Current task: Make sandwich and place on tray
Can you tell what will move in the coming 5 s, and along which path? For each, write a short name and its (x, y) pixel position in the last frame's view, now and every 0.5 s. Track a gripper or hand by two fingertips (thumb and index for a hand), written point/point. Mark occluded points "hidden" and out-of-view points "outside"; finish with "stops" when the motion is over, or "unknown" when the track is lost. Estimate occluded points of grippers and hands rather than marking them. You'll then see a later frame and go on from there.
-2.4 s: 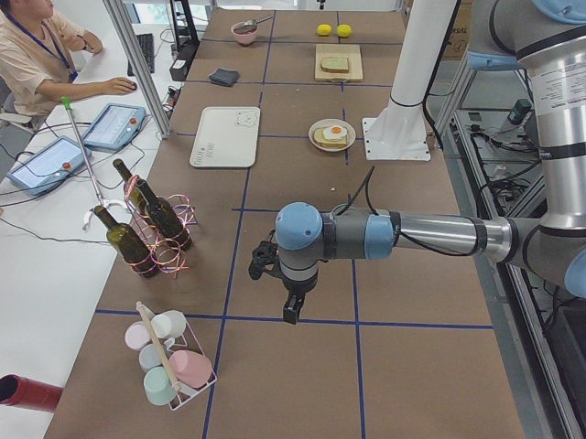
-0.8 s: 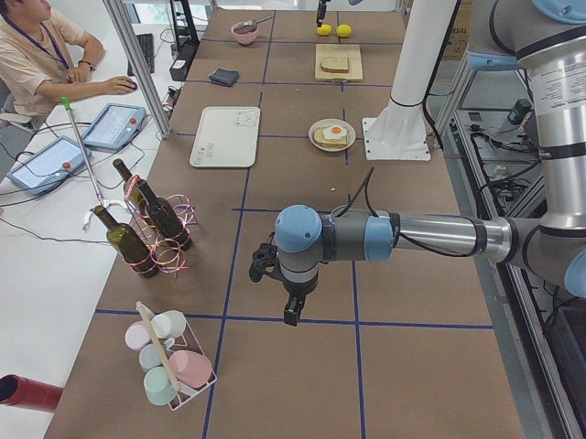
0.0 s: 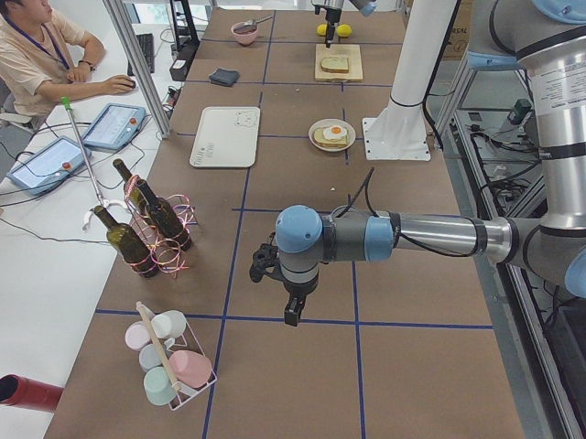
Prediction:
top bread slice: (335, 65) (335, 65) (335, 65) (335, 65) (333, 67) (331, 69) (329, 90) (327, 112) (329, 124) (331, 130) (331, 130)
left gripper: (290, 326)/(295, 318) (291, 326)/(295, 318) (291, 326)/(296, 318) (292, 326)/(297, 319) (293, 329)/(298, 321) (295, 331)/(299, 324) (295, 331)/(300, 324) (296, 331)/(300, 324) (294, 330)/(298, 322) (279, 311)/(284, 305) (238, 257)/(243, 251)
right gripper: (328, 48)/(329, 43) (331, 56)/(332, 50) (333, 61)/(334, 56) (333, 61)/(334, 57) (331, 63)/(332, 59) (329, 64)/(330, 60) (328, 83)/(329, 80) (327, 104)/(328, 100) (326, 112)/(328, 107) (321, 106)/(323, 100) (304, 77)/(305, 72)
hand on the left: (70, 73)/(71, 81) (70, 73)/(71, 81) (70, 73)/(71, 81) (70, 73)/(71, 81) (60, 62)/(57, 68) (49, 49)/(41, 54) (40, 38)/(31, 44) (32, 27)/(21, 36) outside outside outside
hand on the right: (125, 77)/(136, 81) (125, 78)/(136, 83) (125, 79)/(136, 84) (125, 79)/(136, 84) (125, 78)/(136, 84) (125, 78)/(136, 83) (125, 78)/(136, 83) (125, 78)/(136, 83) (134, 61)/(144, 61) (132, 41)/(141, 38) (94, 33)/(103, 33)

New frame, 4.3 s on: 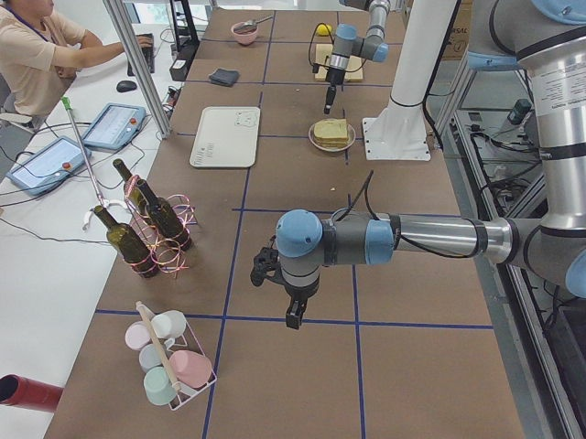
top bread slice: (331, 130) (331, 130) (331, 130) (331, 130) (331, 130) (331, 130) (331, 130) (331, 130) (325, 129) (288, 122) (250, 115)
round white plate: (331, 135) (331, 135) (331, 135) (331, 135) (331, 135) (331, 135) (331, 135) (331, 135) (326, 134) (289, 127) (253, 120)
bottom bread slice: (331, 137) (331, 137) (331, 137) hidden hidden hidden (331, 137) (331, 137) (325, 136) (288, 129) (251, 122)
left gripper: (292, 328)/(297, 321) (250, 274)/(256, 268) (209, 219)/(215, 214) (235, 182)/(240, 178) (275, 161)/(278, 158) (301, 157)/(304, 154) (327, 153)/(329, 150) (332, 153)/(334, 150) (328, 152)/(330, 149) (291, 144)/(293, 140) (254, 136)/(256, 132)
right gripper: (326, 114)/(328, 109) (309, 86)/(311, 81) (292, 57)/(294, 53) (297, 32)/(298, 28) (306, 16)/(306, 13) stops
hand on the right: (144, 44)/(153, 39) (106, 35)/(115, 35) (68, 27)/(77, 30) (56, 21)/(65, 25) (53, 18)/(63, 21) stops

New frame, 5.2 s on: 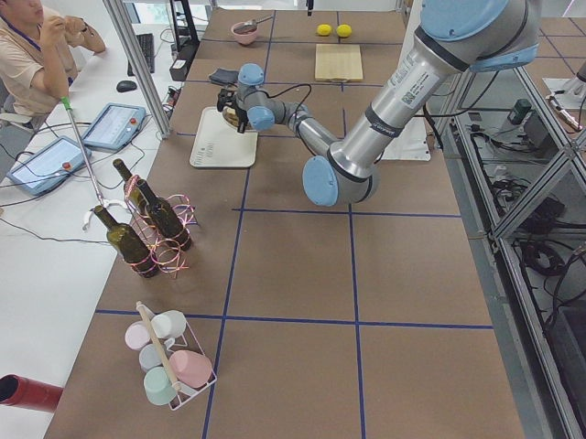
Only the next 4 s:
top bread slice: (236, 112) (234, 122) (232, 131) hidden hidden hidden hidden (232, 131) (232, 131)
round white plate: (239, 117) (236, 127) (233, 136) hidden hidden hidden hidden (233, 136) (233, 136)
bottom bread slice: (237, 119) (235, 129) (233, 138) hidden hidden hidden hidden (233, 138) (233, 138)
left gripper: (240, 133)/(243, 129) (231, 142)/(233, 138) (221, 152)/(224, 148) (216, 175)/(220, 171) (210, 198)/(215, 194) (237, 249)/(242, 243) (273, 306)/(277, 299) (298, 347)/(302, 339) (296, 346)/(301, 338)

